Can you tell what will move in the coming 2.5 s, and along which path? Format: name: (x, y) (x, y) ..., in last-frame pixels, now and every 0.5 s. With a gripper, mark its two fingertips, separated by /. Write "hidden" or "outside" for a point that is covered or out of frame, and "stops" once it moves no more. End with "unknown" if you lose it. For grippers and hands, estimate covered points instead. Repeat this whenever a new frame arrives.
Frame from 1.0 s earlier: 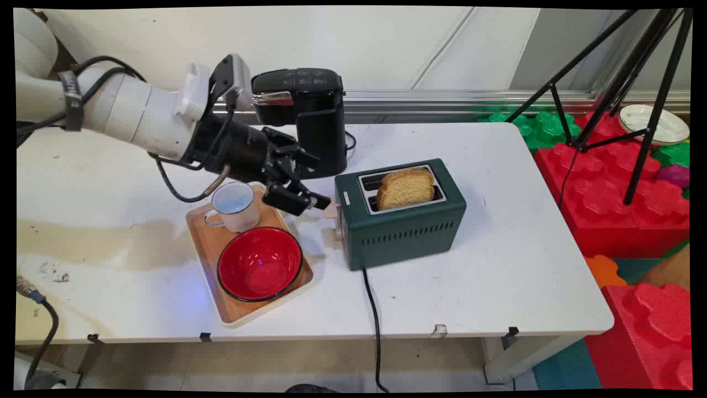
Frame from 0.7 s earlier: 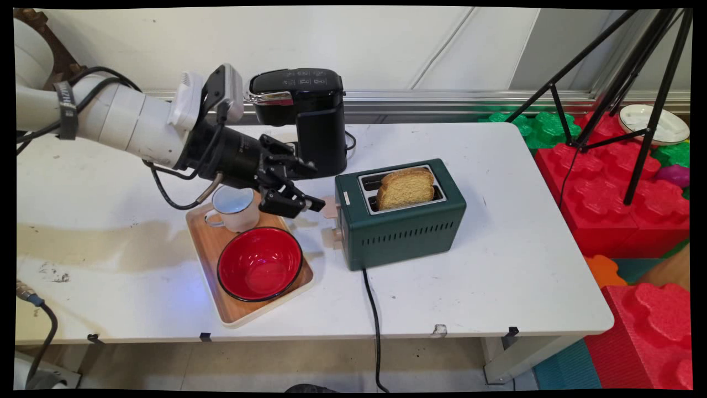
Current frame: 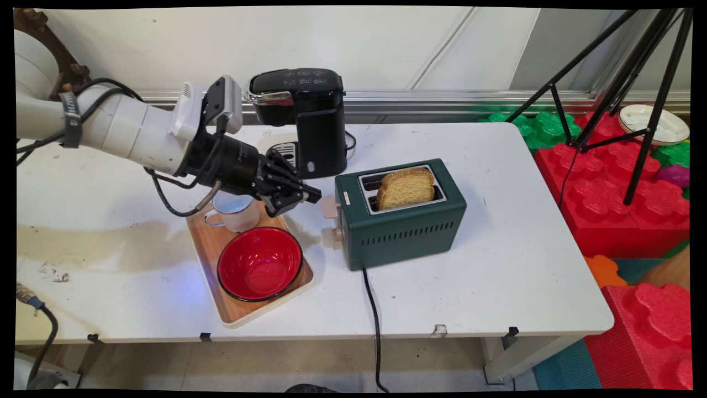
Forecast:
black robot gripper: (319, 198)/(319, 192) (325, 198)/(325, 192) (330, 200)/(330, 195) (337, 204)/(337, 198) (337, 212)/(337, 207) (335, 219)/(335, 213)

